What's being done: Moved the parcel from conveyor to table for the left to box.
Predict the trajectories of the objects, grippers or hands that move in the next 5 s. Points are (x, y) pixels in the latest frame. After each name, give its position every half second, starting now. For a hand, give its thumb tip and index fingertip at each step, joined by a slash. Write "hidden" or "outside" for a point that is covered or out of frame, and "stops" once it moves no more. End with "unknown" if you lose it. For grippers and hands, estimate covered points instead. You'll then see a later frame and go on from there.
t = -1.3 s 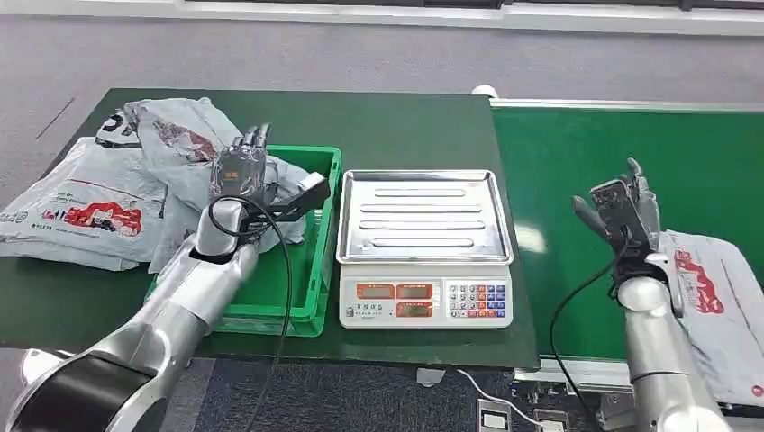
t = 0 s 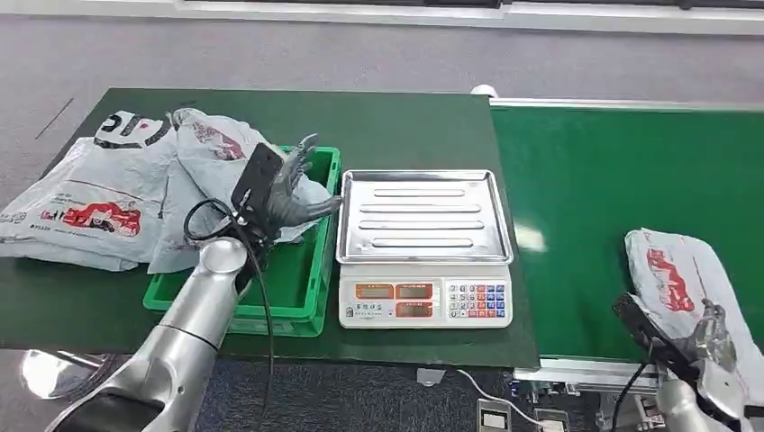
grey mailer parcel with red print: (695, 308) (682, 303) (668, 298) (657, 292) (665, 256) (710, 128) (690, 129) (523, 171) (418, 197) (401, 199) (389, 194)
left robot hand: (341, 199)/(316, 135) (350, 204)/(324, 139) (359, 210)/(332, 143) (366, 214)/(336, 145) (360, 216)/(325, 146) (342, 220)/(304, 150) (338, 214)/(303, 144) (340, 207)/(305, 133) (343, 199)/(307, 123) (349, 194)/(313, 118) (361, 190)/(325, 112)
right robot hand: (671, 331)/(705, 301) (675, 332)/(705, 309) (679, 333)/(705, 318) (682, 334)/(703, 324) (689, 314)/(708, 302) (735, 237)/(756, 223) (723, 235)/(746, 223) (573, 227)/(594, 209) (476, 225)/(489, 203) (457, 224)/(467, 190) (444, 220)/(450, 165)

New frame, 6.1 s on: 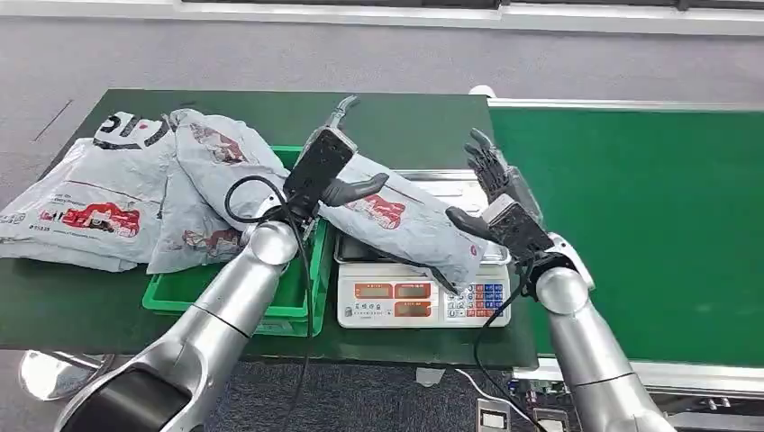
grey mailer parcel with red print: (400, 221) (400, 221) (400, 221) (406, 226) (402, 233) (397, 209) (365, 154) (298, 139) (228, 165) (221, 177) (216, 187)
left robot hand: (387, 177)/(356, 98) (400, 193)/(392, 134) (427, 249)/(429, 201) (438, 277)/(442, 245) (435, 276)/(442, 253) (437, 232)/(442, 207) (412, 162)/(418, 135) (356, 132)/(358, 106) (302, 142)/(297, 116) (312, 151)/(295, 116) (322, 159)/(295, 114)
right robot hand: (448, 211)/(473, 129) (559, 163)/(617, 110) (586, 149)/(652, 105) (583, 149)/(645, 103) (583, 147)/(643, 100) (580, 162)/(640, 114) (579, 170)/(640, 122) (581, 164)/(643, 118) (580, 160)/(642, 116) (572, 167)/(632, 122) (567, 170)/(625, 125)

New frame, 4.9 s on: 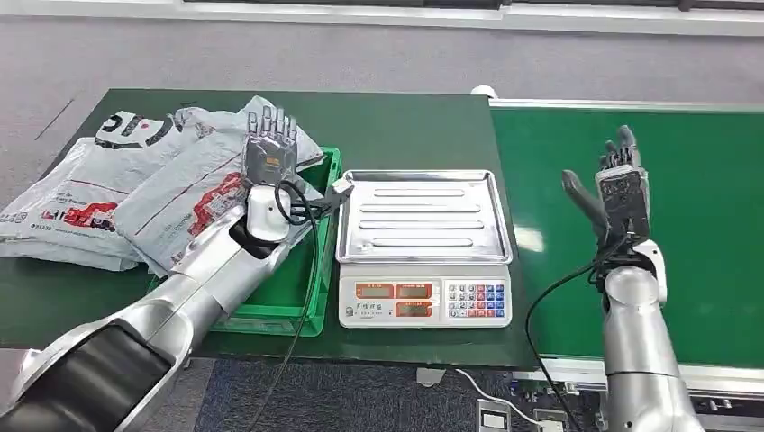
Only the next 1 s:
left robot hand: (320, 159)/(292, 117) (332, 162)/(303, 103) (337, 165)/(307, 104)

